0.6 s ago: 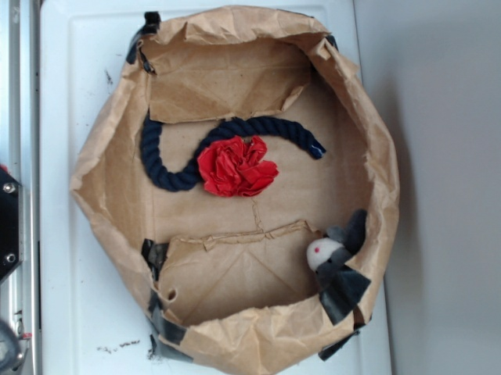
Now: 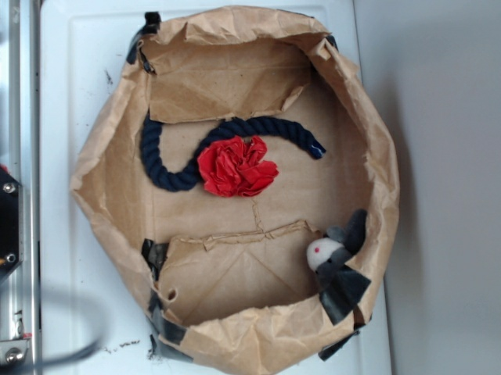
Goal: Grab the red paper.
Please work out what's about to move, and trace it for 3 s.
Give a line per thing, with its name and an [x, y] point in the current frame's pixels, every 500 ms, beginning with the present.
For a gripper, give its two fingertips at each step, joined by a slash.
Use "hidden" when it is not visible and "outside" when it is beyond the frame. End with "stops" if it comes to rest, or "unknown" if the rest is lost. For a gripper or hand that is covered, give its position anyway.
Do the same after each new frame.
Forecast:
black robot gripper: outside outside [210, 147]/[280, 166] [213, 149]/[283, 167] [218, 152]/[287, 169] [222, 162]/[290, 177] [227, 172]/[293, 186]

